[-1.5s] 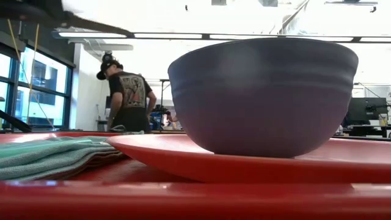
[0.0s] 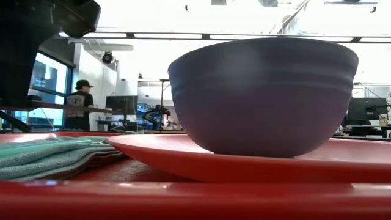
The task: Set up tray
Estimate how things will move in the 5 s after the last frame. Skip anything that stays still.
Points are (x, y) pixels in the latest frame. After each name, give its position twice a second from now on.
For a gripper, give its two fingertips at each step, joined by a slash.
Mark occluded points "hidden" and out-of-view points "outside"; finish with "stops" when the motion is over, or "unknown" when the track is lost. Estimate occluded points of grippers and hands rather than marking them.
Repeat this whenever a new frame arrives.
black-handled knife: (44, 106) (48, 115) (52, 125) (58, 136) stops
robot's left gripper: (14, 107)/(18, 106) outside (51, 143)/(55, 142) (33, 128)/(57, 128) (40, 77)/(57, 73) (30, 36)/(30, 36) (65, 57)/(66, 57) (80, 71)/(81, 72) (65, 100)/(68, 100) (52, 126)/(56, 126) (45, 142)/(50, 141)

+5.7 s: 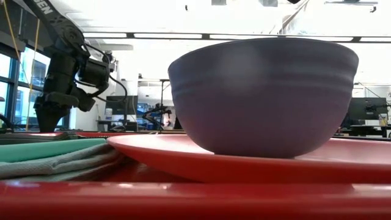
white-handled fork: hidden hidden (109, 86) hidden hidden hidden (55, 56) (57, 81) (59, 106) (66, 123) (72, 131)
robot's left gripper: (42, 145)/(43, 145) (94, 127)/(95, 126) (113, 87)/(113, 87) (88, 7)/(88, 6) outside outside (51, 63)/(52, 63) (31, 90)/(31, 90) (37, 123)/(38, 123) (65, 128)/(66, 128) (59, 142)/(60, 142)

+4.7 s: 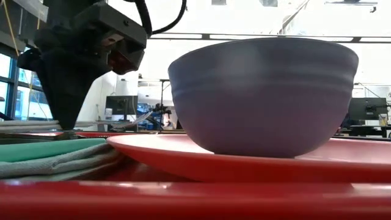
white-handled fork: (70, 125) (73, 134) (75, 139) stops
robot's left gripper: (65, 129)/(66, 129) (43, 141)/(47, 141) (35, 134)/(49, 132) (103, 48)/(114, 39) outside outside outside outside stops
robot's right gripper: outside outside outside outside outside outside outside outside outside/(80, 41) (83, 43)/(116, 75) (69, 33)/(91, 64)

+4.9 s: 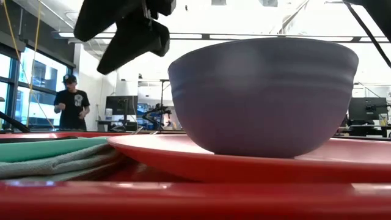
white-handled fork: (75, 139) (73, 139) (72, 139) (74, 140) (77, 141) (80, 141) (83, 142) (83, 142) (83, 142) (83, 142) (95, 144)
green-handled utensil: (50, 149) (50, 149) (50, 150) (50, 151) (51, 152) (54, 153) (56, 153) (56, 153) (56, 153) (56, 153) (62, 155)
folded grey-green napkin: (58, 161) (58, 161) (58, 161) (59, 161) (61, 162) (66, 162) (70, 163) (70, 163) (70, 163) (70, 163) (78, 165)
purple bowl: (262, 95) (262, 95) (262, 95) (265, 96) (272, 98) (282, 98) (293, 98) (293, 98) (293, 98) (293, 98) (301, 98)
red plate: (257, 158) (257, 158) (257, 158) (257, 159) (261, 160) (267, 160) (274, 161) (274, 161) (274, 161) (274, 161) (282, 162)
red tray: (194, 178) (194, 178) (194, 178) (194, 178) (195, 179) (197, 179) (199, 180) (199, 180) (199, 180) (199, 180) (203, 181)
robot's right gripper: (80, 36)/(100, 65) (55, 110)/(81, 130) (63, 86)/(77, 106) (85, 106)/(92, 116) (103, 139)/(105, 142) (133, 148)/(128, 149) (111, 126)/(107, 129) (66, 79)/(69, 86) (52, 86)/(58, 94) (55, 110)/(61, 116) (77, 147)/(80, 150)

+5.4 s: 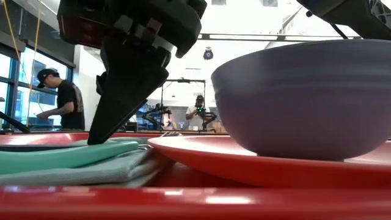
white-handled fork: (104, 145) (98, 145) (93, 145) stops
robot's left gripper: outside outside outside outside outside outside (67, 21)/(64, 17) (59, 46)/(53, 41) (69, 38)/(63, 32) (86, 47)/(84, 42) (94, 56)/(93, 50)
robot's right gripper: (112, 154)/(109, 156) (31, 29)/(42, 42) outside outside outside outside (315, 1)/(315, 11) (308, 48)/(308, 48) (314, 60)/(314, 60) (316, 61)/(316, 61) (320, 59)/(320, 59)

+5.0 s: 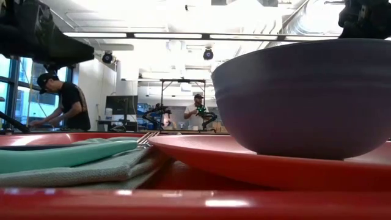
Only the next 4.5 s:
robot's left gripper: (94, 56)/(93, 50) (106, 67)/(105, 63) (108, 71)/(107, 71) stops
robot's right gripper: (320, 59)/(320, 59) (320, 60)/(320, 60) (297, 65)/(297, 65) (292, 75)/(292, 75) (295, 84)/(295, 84) stops

